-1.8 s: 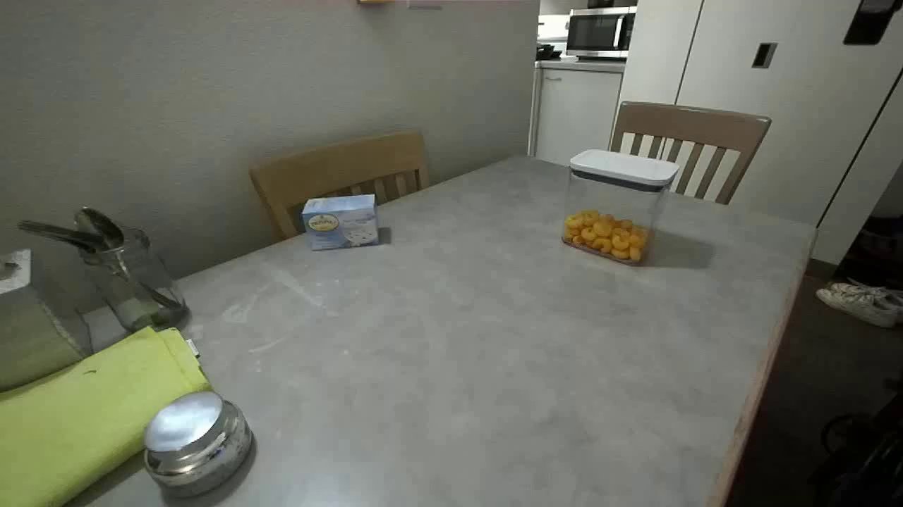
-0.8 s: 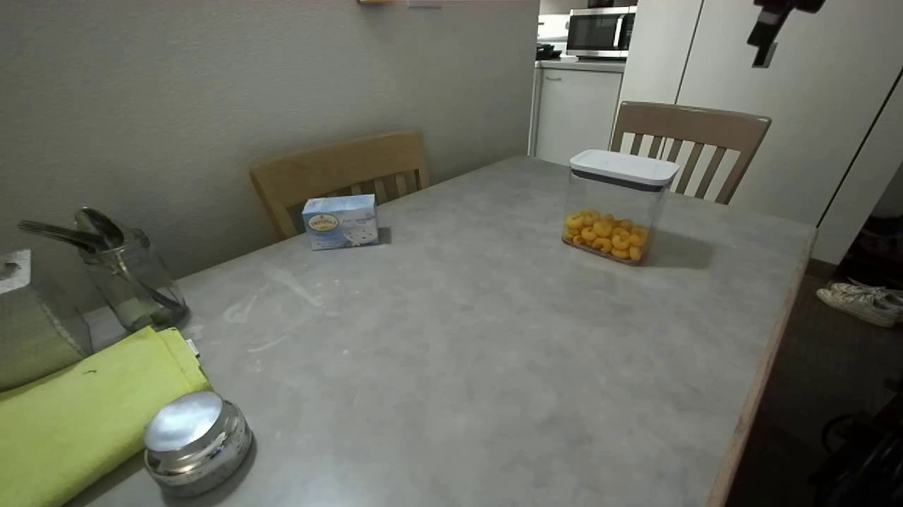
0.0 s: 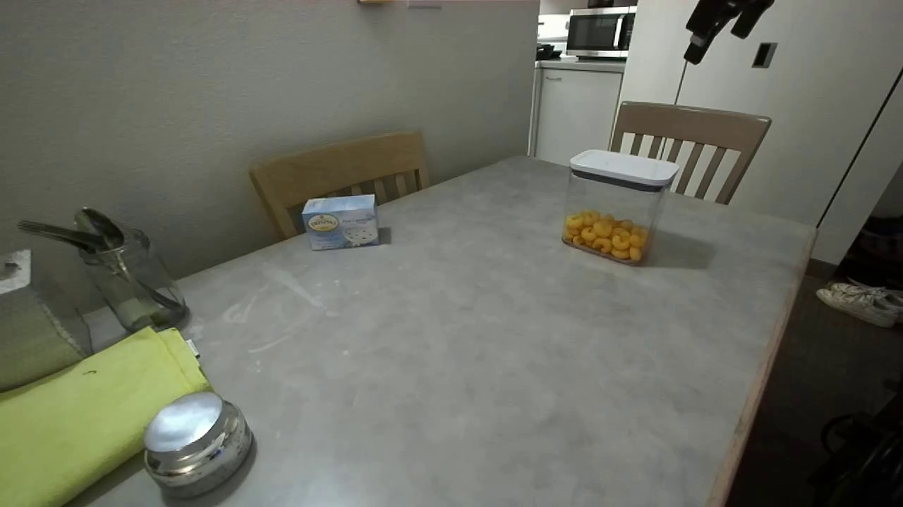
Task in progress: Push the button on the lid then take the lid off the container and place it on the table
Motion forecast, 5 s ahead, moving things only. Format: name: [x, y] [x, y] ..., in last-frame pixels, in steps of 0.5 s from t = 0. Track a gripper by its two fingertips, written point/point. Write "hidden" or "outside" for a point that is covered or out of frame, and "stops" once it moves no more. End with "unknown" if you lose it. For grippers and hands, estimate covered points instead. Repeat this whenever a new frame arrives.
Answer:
gripper: [734, 34]/[692, 58] [721, 54]/[687, 74] [702, 65]/[685, 72] [656, 98]/[641, 105] [624, 100]/[607, 109] [616, 118]/[602, 126] [617, 149]/[611, 152] [627, 156]/[626, 156] [636, 154]/[636, 154] [617, 159]/[616, 159] [609, 158]/[609, 158]

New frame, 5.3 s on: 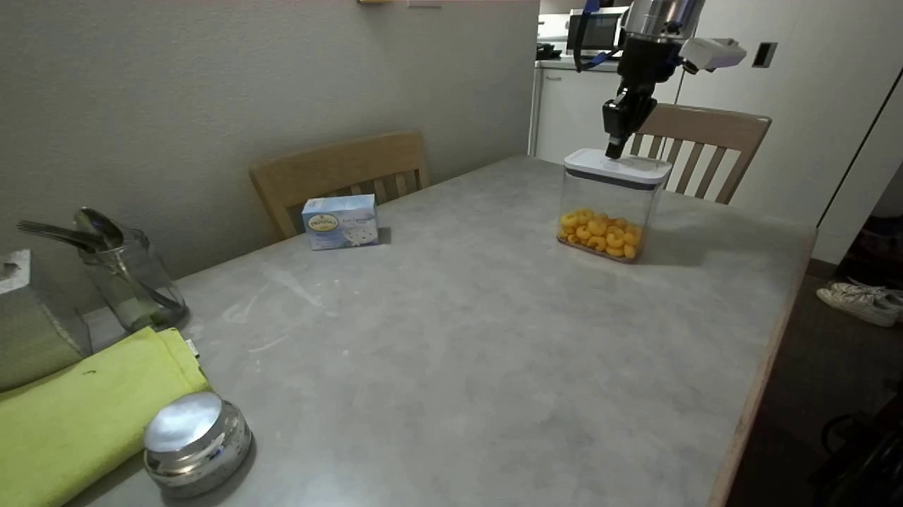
white push-button lid: [617, 168] [617, 168] [617, 168] [615, 168] [614, 168] [614, 168] [614, 168] [614, 168] [614, 168] [615, 164] [591, 145]
gripper: [613, 157]/[613, 157] [622, 157]/[622, 157] [624, 160]/[624, 161] [621, 167]/[621, 167] [621, 165]/[621, 165] [629, 134]/[627, 135] [628, 132]/[617, 139] [620, 144]/[605, 155] [617, 154]/[605, 162] [615, 155]/[606, 161] [611, 110]/[601, 116]

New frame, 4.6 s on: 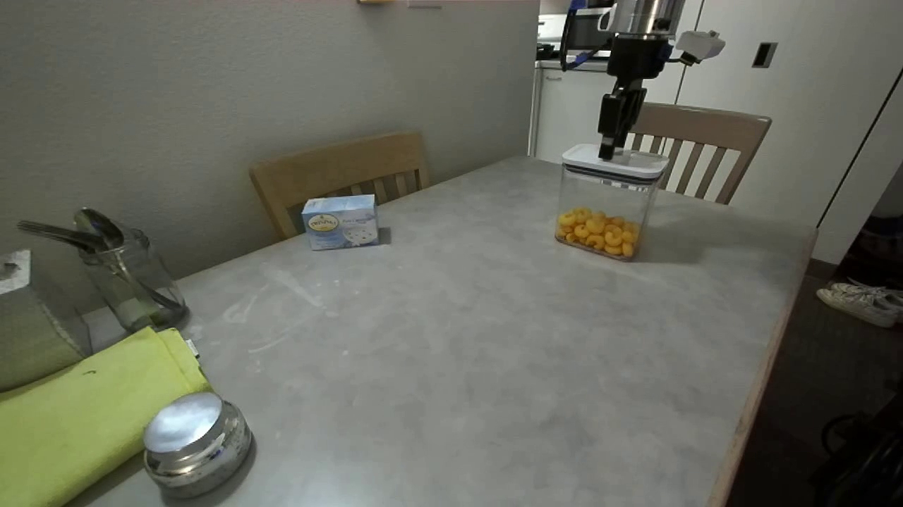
white push-button lid: [615, 163] [585, 141] [555, 119] [521, 142] [492, 168] [474, 217] [462, 258] [450, 289] [439, 321] stops
gripper: [615, 151]/[607, 157] [606, 99]/[596, 104] [563, 92]/[553, 97] [524, 131]/[514, 138] [494, 154]/[478, 161] [479, 195]/[457, 204] [471, 274]/[444, 287] [446, 298]/[416, 310] [470, 287]/[418, 314] [477, 236]/[416, 265] [548, 201]/[491, 226]

